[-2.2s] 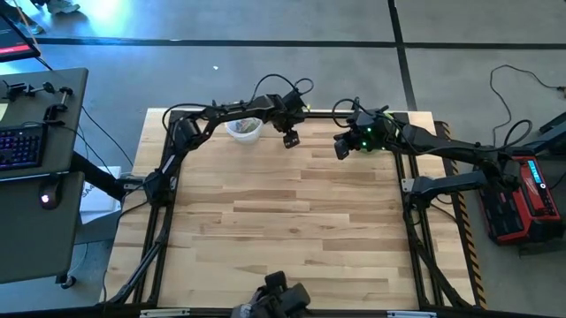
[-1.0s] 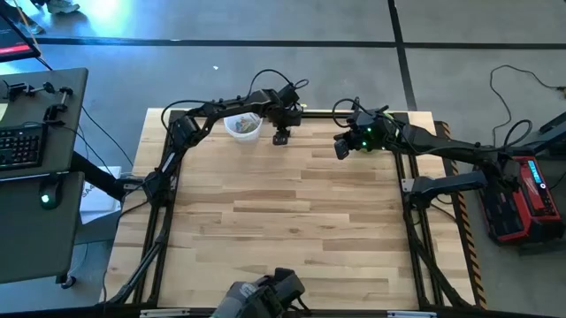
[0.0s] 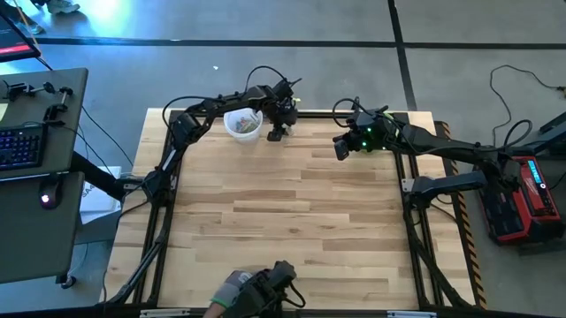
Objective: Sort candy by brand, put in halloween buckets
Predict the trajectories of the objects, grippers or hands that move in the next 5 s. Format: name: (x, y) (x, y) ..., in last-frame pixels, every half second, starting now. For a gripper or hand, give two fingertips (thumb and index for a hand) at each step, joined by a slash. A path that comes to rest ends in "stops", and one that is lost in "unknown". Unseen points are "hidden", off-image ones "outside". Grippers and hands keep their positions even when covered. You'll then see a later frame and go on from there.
robot's left gripper: (290, 127)/(287, 135) (288, 130)/(287, 132) (294, 122)/(294, 122) (294, 113)/(294, 113) (268, 112)/(268, 112) (248, 115)/(248, 115) (245, 115)/(245, 115) (244, 110)/(250, 114) (248, 109)/(253, 113) (248, 108)/(252, 111) (263, 106)/(265, 108)
robot's right gripper: (334, 140)/(334, 140) (334, 140)/(334, 140) (334, 139)/(334, 139) (335, 133)/(335, 133) (337, 129)/(337, 129) (339, 125)/(339, 125) (347, 117)/(347, 117) (362, 124)/(362, 124) (361, 120)/(361, 120) (358, 112)/(358, 112) (352, 107)/(352, 107)

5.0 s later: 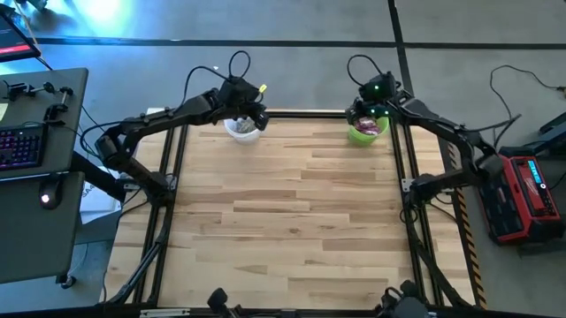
robot's left gripper: (263, 106)/(265, 108) (280, 116)/(281, 116) (268, 131)/(268, 131) (257, 141)/(257, 141) (254, 151)/(254, 151) (241, 159)/(241, 159) (227, 164)/(227, 164) (220, 158)/(220, 158) stops
robot's right gripper: (352, 107)/(352, 107) (330, 113)/(330, 113) (313, 129)/(313, 129) (319, 152)/(319, 152) (341, 161)/(341, 161) (351, 170)/(351, 170) (357, 169)/(357, 169) (357, 164)/(357, 164) (359, 157)/(359, 157) stops

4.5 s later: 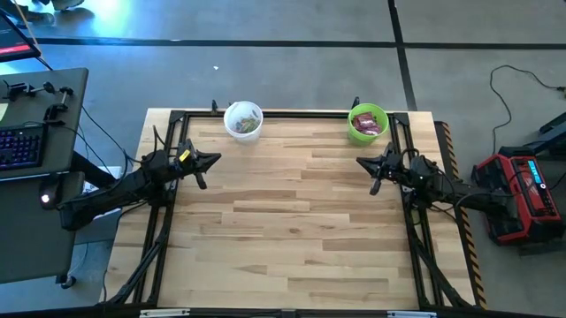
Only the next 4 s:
gloved hand on the left: outside outside (52, 222)/(42, 208) (60, 231)/(54, 212) (57, 219)/(48, 200) (59, 192)/(41, 183) (66, 197)/(53, 179) stops

